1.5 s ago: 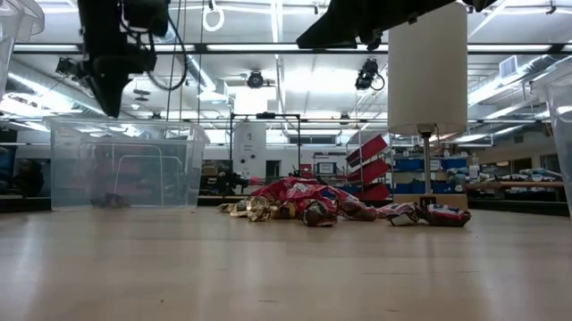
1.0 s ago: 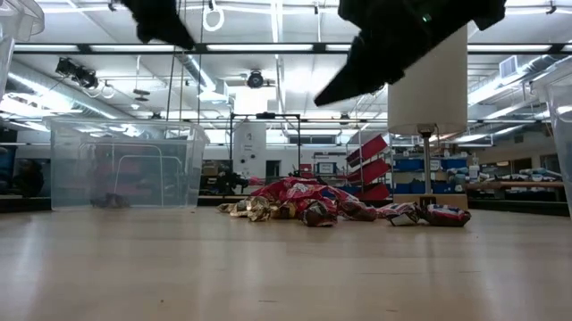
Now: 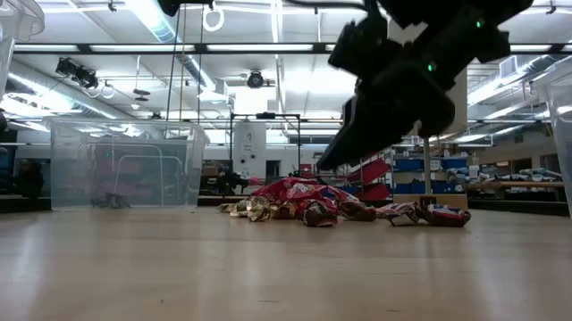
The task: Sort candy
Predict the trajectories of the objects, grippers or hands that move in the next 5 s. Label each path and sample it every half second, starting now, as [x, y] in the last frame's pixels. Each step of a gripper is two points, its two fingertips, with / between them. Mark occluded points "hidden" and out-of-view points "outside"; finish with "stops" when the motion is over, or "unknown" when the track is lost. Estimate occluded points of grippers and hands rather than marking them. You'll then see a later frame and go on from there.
red and white wrapped candy: [318, 214] [318, 214] [318, 214] [315, 213] [308, 183] [272, 47] hidden hidden hidden [251, 2] [250, 2]
robot's left gripper: [213, 2]/outside [213, 2]/outside [213, 3]/outside [212, 3]/outside [213, 30]/[209, 21] [227, 16]/[219, 3] outside [257, 9]/outside [252, 3]/outside [252, 3]/outside outside
robot's right gripper: [323, 171]/[321, 170] [328, 195]/[325, 192] [333, 222]/[330, 216] [330, 225]/[329, 223] [321, 193]/[321, 193] [278, 43]/[278, 43] outside [268, 2]/[268, 2] [267, 7]/[267, 7] [265, 11]/[265, 11] [265, 11]/[265, 11]

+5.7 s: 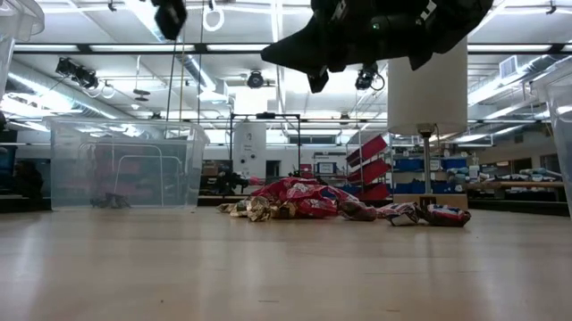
red and white wrapped candy: hidden [176, 3] [143, 49] [138, 73] [141, 93] [143, 112] [143, 116] [141, 119] [128, 132] [128, 132] [136, 197]
robot's left gripper: outside [170, 2]/[170, 2] [137, 51]/[137, 51] [146, 70]/[146, 70] [151, 93]/[151, 93] [145, 111]/[145, 111] [144, 110]/[144, 110] [142, 112]/[142, 112] [129, 125]/[129, 125] stops

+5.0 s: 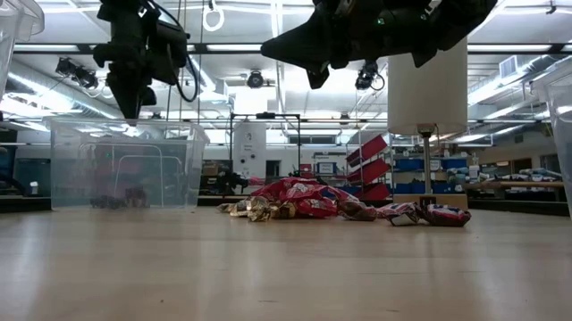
dark red wrapped candy: [358, 211] [358, 211] [358, 211] [358, 211] [358, 211] [358, 211] [358, 211] [358, 211] [358, 211] [329, 144] [297, 78]
robot's left gripper: [132, 126]/[131, 124] [144, 115]/[143, 114] [210, 40]/[209, 37] outside [247, 8]/[245, 6] [247, 13]/[245, 10] [244, 17]/[242, 14] [244, 17]/[242, 14] [245, 17]/[243, 15] [259, 33]/[256, 30] [269, 44]/[267, 41]
robot's right gripper: [264, 48]/[264, 48] [264, 49]/[264, 49] [294, 62]/[294, 62] [337, 112]/[337, 112] [361, 164]/[361, 163] [361, 185]/[360, 182] [366, 204]/[364, 198] [366, 212]/[365, 208] [365, 208]/[365, 208] [337, 140]/[337, 140] [306, 73]/[306, 73]

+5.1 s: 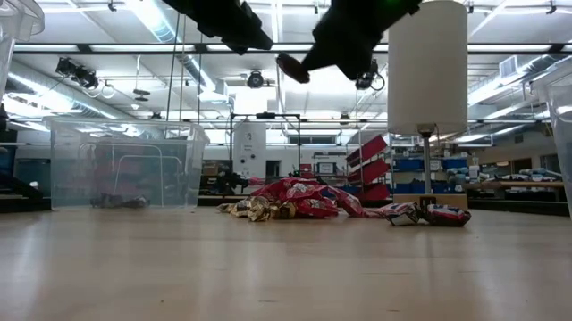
dark red wrapped candy: [292, 69] [288, 64] [286, 65] [284, 67] [271, 57] [233, 26] [198, 41] [175, 71] [166, 100] [154, 123] [141, 147]
robot's left gripper: [270, 46]/[267, 44] [272, 56]/[268, 52] [272, 59]/[267, 55] [271, 58]/[269, 56] [269, 57]/[269, 57] [224, 15]/[224, 15] [189, 36]/[189, 36] [168, 65]/[168, 65] [165, 95]/[165, 95] [163, 118]/[163, 118] [141, 136]/[141, 136]
robot's right gripper: [302, 69]/[302, 69] [298, 66]/[298, 66] [288, 61]/[288, 61] [286, 59]/[286, 59] [293, 56]/[293, 56] [302, 52]/[303, 51] [303, 54]/[303, 54] [300, 59]/[300, 59] stops

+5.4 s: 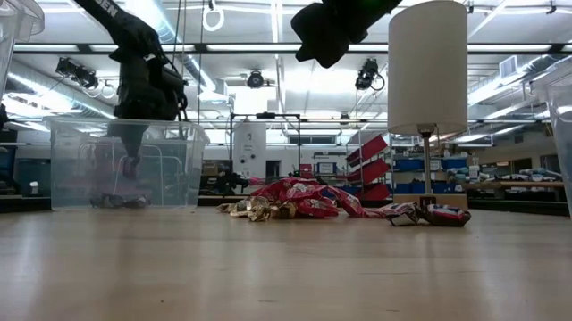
dark red wrapped candy: [130, 167] [131, 186] [128, 197] stops
brown and white wrapped candy: [403, 218] [403, 218] [403, 218] [403, 218] [403, 218] [403, 218] [403, 218] [403, 218] [403, 218] [397, 218] [391, 217]
robot's left gripper: [132, 156]/[132, 156] [133, 157]/[134, 156] [142, 149]/[144, 147] [186, 99]/[188, 96] [217, 49]/[217, 46] [222, 47]/[221, 44] [226, 51]/[225, 48] [229, 46]/[228, 43] stops
robot's right gripper: [299, 60]/[299, 60] [299, 60]/[299, 60] [299, 60]/[299, 60] [311, 57]/[311, 57] [373, 119]/[373, 118] [412, 173]/[403, 168] [405, 190]/[397, 184] [406, 191]/[398, 186] [407, 202]/[399, 196] [402, 223]/[394, 216] [396, 221]/[396, 220]

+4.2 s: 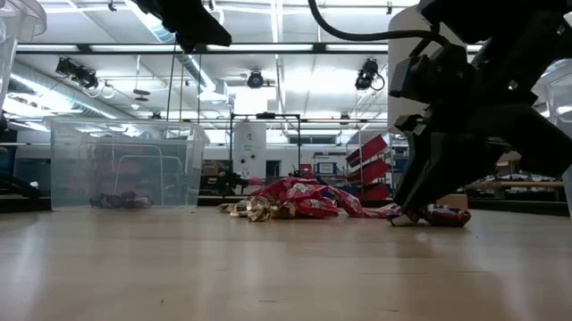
brown and white wrapped candy: [403, 218] [393, 218] [390, 217] [355, 161] [306, 37] [297, 1] [292, 3] [287, 6] [283, 7] [263, 8] [204, 33]
robot's left gripper: [230, 44]/[230, 41] [231, 44]/[230, 40] [231, 44]/[230, 40] [231, 38]/[229, 34] [262, 33]/[257, 28] [285, 23]/[275, 11] [290, 16]/outside [291, 13]/outside [284, 13]/[282, 9] [264, 10]/[263, 9] [183, 48]/[183, 48]
robot's right gripper: [408, 211]/[400, 205] [400, 223]/[394, 217] [387, 211]/[387, 211] [350, 159]/[350, 159] outside outside outside outside outside outside [328, 17]/[328, 19]

